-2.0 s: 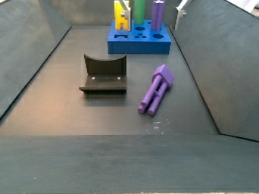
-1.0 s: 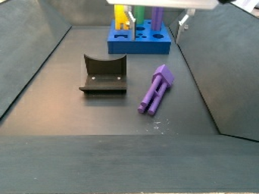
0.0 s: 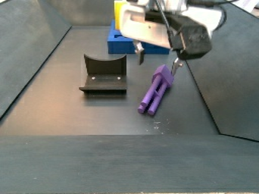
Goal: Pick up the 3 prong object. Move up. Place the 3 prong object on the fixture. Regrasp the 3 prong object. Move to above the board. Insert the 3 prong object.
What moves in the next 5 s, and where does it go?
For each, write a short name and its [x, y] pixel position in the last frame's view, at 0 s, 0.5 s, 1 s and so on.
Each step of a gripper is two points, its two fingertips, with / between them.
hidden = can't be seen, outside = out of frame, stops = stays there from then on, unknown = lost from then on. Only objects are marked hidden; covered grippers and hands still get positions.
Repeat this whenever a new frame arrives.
purple three-prong object: [157, 89] [157, 89] [155, 87] [154, 86] [155, 86] [156, 73] [157, 58] [156, 41] [154, 29] [151, 18] [141, 17]
gripper: [142, 64]/[171, 73] [148, 74]/[172, 85] [156, 81]/[166, 87] [157, 82]/[167, 87] [157, 80]/[168, 85] [158, 69]/[169, 74] [159, 57]/[172, 61] [163, 37]/[176, 42] [161, 21]/[176, 25] [144, 19]/[160, 22] [128, 18]/[145, 20]

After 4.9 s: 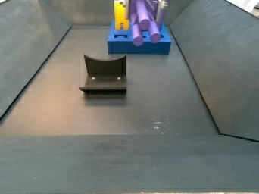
purple three-prong object: [144, 17] [127, 17] [114, 20] [107, 23] [107, 24] [108, 37] [108, 53] [107, 59] stops
gripper: [132, 18]/[149, 20] [118, 17]/[135, 18] [106, 15]/[121, 16] [98, 13]/[112, 14] [99, 11]/[114, 11] [100, 19]/[114, 18] [101, 43]/[114, 43] [92, 42]/[121, 42] [88, 19]/[120, 19] outside outside

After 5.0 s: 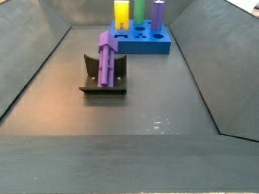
purple three-prong object: [107, 59] [107, 59] [107, 59] [107, 59] [107, 59] [107, 59] [107, 59] [107, 59] [106, 59] [106, 55] [109, 39]
gripper: outside outside outside outside outside outside [87, 10]/[121, 7] [90, 34]/[120, 32] [92, 52]/[120, 51] [101, 52]/[114, 51] [103, 37]/[118, 36]

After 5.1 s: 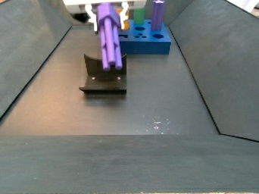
purple three-prong object: [110, 36] [113, 14] [115, 2] hidden hidden hidden hidden hidden hidden hidden hidden
gripper: [104, 32]/[118, 31] [105, 8]/[122, 8] outside outside outside outside outside outside outside outside outside

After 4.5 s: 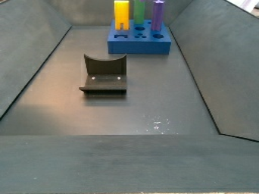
purple three-prong object: hidden hidden [140, 1] [140, 4] [139, 11] [139, 15] [140, 15] [142, 14] [141, 14] [141, 17] [140, 24]
gripper: outside outside outside outside outside/[145, 3] [141, 4]/[145, 7] [141, 5]/[146, 7] [144, 4]/[149, 6] [142, 3]/[148, 5] [141, 7]/[148, 9] [139, 18]/[146, 20]

